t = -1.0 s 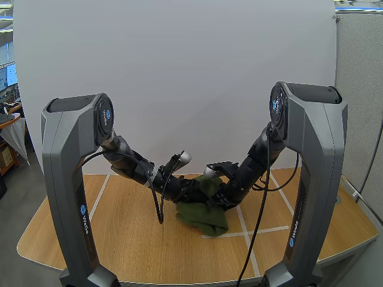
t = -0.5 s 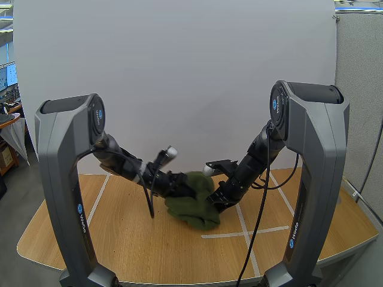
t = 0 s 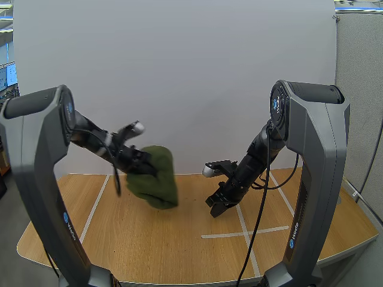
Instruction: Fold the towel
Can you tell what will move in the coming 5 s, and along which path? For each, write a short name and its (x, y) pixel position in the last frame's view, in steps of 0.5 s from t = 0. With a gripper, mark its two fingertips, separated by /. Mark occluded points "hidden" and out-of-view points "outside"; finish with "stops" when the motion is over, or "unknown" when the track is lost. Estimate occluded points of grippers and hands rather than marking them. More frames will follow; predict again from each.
green towel: (153, 178) (88, 178) (72, 177) (71, 185) (75, 189) (77, 189) (77, 188) (75, 188) (75, 188) stops
robot's left gripper: (165, 178)/(168, 177) (92, 174)/(96, 175) (66, 171)/(70, 173) (67, 183)/(70, 184) (74, 189)/(77, 191) (74, 189)/(77, 190) (71, 185)/(79, 190) (49, 159)/(58, 165) (55, 159)/(55, 159) (73, 176)/(73, 176) (66, 195)/(66, 195)
robot's right gripper: (213, 214)/(213, 214) (214, 216)/(214, 216) (215, 212)/(215, 212) (219, 198)/(219, 198) stops

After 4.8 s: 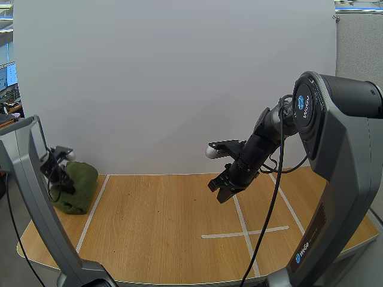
robot's left gripper: (72, 194)/(72, 194) (63, 194)/(63, 194) (53, 195)/(53, 195) (52, 194)/(52, 194) (48, 128)/(48, 128) (107, 123)/(107, 123) (162, 130)/(162, 130) (138, 103)/(138, 103) (90, 103)/(90, 103) (110, 151)/(110, 151) (117, 194)/(117, 194)
robot's right gripper: (220, 200)/(220, 200) (220, 200)/(220, 200) (220, 200)/(220, 200) (220, 199)/(220, 199) (227, 158)/(227, 158) (251, 119)/(251, 119) (264, 101)/(264, 101) (266, 99)/(266, 99) (291, 96)/(291, 96) (283, 146)/(283, 146) (270, 201)/(270, 201)

